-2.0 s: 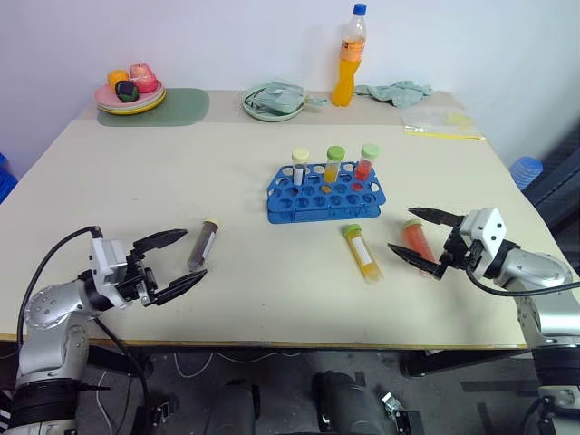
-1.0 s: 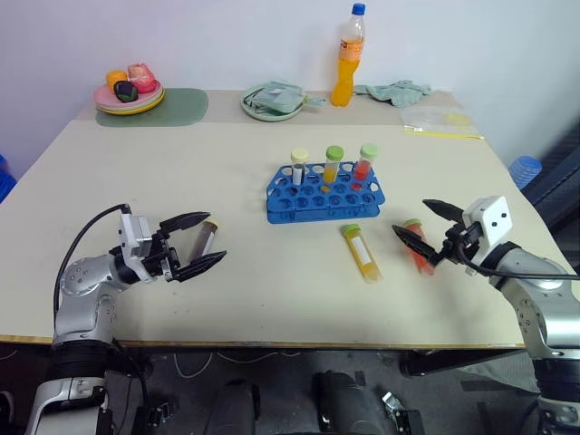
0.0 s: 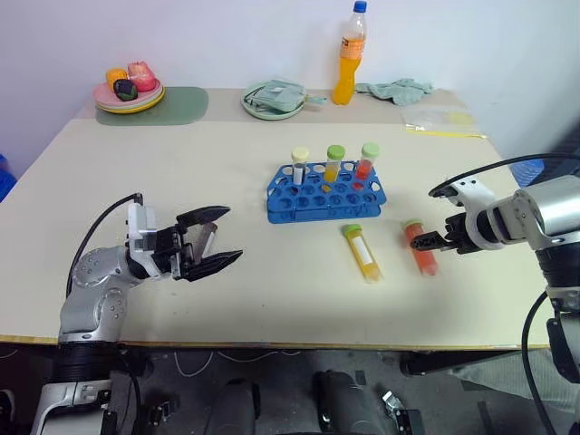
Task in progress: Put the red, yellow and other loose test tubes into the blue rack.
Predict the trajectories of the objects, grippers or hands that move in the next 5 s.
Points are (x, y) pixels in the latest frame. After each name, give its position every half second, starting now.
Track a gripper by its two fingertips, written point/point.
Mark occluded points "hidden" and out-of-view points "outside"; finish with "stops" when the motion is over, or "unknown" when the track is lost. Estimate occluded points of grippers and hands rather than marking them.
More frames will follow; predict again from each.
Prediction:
red test tube with green cap: (420, 247) (418, 246) (418, 244) (384, 208) (372, 177) (367, 174) (362, 171) (366, 169) (368, 171) (366, 174) (368, 188)
left gripper: (231, 209)/(244, 251) (234, 211)/(247, 255) (233, 210)/(248, 253) (227, 212)/(242, 250) (221, 209)/(237, 245) (217, 208)/(234, 244) stops
right gripper: (410, 244)/(435, 238) (394, 244)/(427, 237) (405, 242)/(420, 237) (374, 212)/(391, 201) (360, 180)/(380, 171) (356, 174)/(376, 167) (353, 169)/(372, 164) (356, 166)/(376, 162) (358, 168)/(378, 164) (356, 171)/(376, 169) (354, 170)/(390, 159)

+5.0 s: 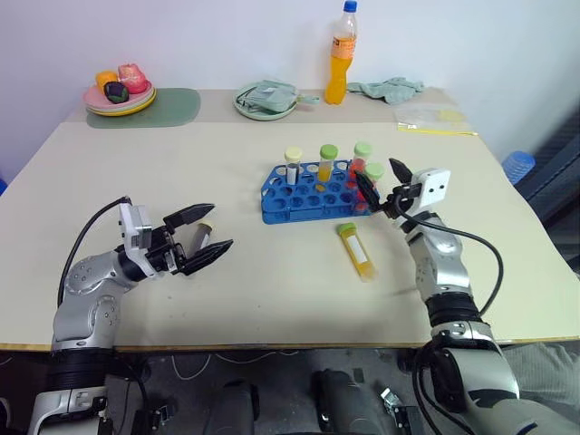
yellow test tube with green cap: (357, 252) (354, 251) (355, 251) (358, 252) (357, 251) (356, 251) (356, 251) (320, 251) (319, 156) (323, 172) (325, 173)
left gripper: (216, 206)/(234, 241) (224, 208)/(242, 244) (227, 206)/(245, 242) (232, 206)/(249, 242) (234, 213)/(250, 250) (236, 218)/(251, 254) (233, 216)/(250, 253) (232, 215)/(249, 251) (235, 198)/(255, 235) (233, 195)/(253, 230) (227, 198)/(246, 233)
right gripper: (354, 170)/(390, 159) (409, 169)/(447, 162) (371, 224)/(405, 212) (341, 251)/(370, 237) (336, 248)/(366, 238) (333, 249)/(363, 241) (343, 251)/(361, 246) (310, 256)/(324, 248) (308, 158)/(330, 152) (313, 172)/(331, 169) (316, 173)/(333, 170)

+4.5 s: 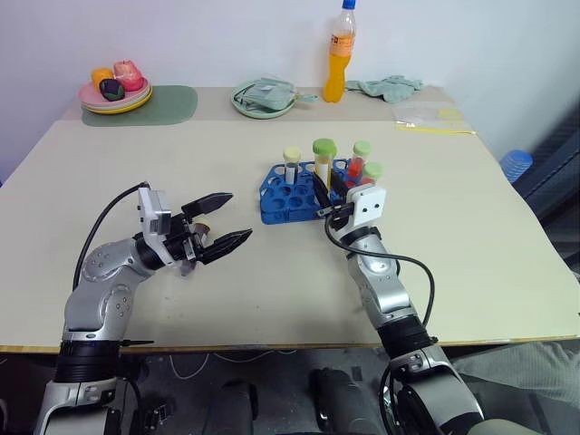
yellow test tube with green cap: (323, 172) (325, 173) (328, 175) (332, 178) (331, 190) (330, 190) (335, 191) (333, 191) (337, 191) stops
left gripper: (233, 195)/(253, 230) (227, 198)/(246, 233) (221, 201)/(239, 236) (216, 205)/(233, 238) (215, 206)/(232, 240) (206, 210)/(225, 243) (181, 198)/(210, 220) (194, 207)/(208, 208) (197, 235)/(207, 240) (205, 232)/(214, 242) (205, 236)/(214, 241)
right gripper: (313, 172)/(331, 169) (316, 173)/(333, 170) (318, 175)/(336, 172) (323, 178)/(340, 178) (324, 179)/(360, 170) (356, 226)/(384, 190) (347, 231)/(366, 187) (335, 237)/(349, 189) (330, 241)/(343, 193) (326, 242)/(339, 194) (325, 240)/(339, 192)

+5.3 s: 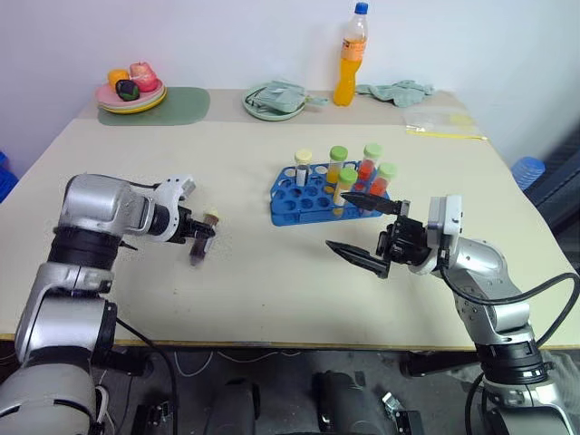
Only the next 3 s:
dark test tube with cream cap: (204, 237) (239, 165) (279, 179) (304, 185) (309, 185) (309, 187) (309, 192)
left gripper: (208, 228)/(216, 235) (231, 158)/(250, 166) (273, 169)/(290, 181) (298, 175)/(314, 187) (304, 176)/(320, 185) (293, 175)/(311, 189) (264, 174)/(288, 200)
right gripper: (325, 241)/(340, 194) (330, 232)/(349, 187) (338, 222)/(363, 180) (345, 217)/(372, 177) (349, 216)/(377, 175) (347, 215)/(376, 175) (343, 217)/(371, 179)

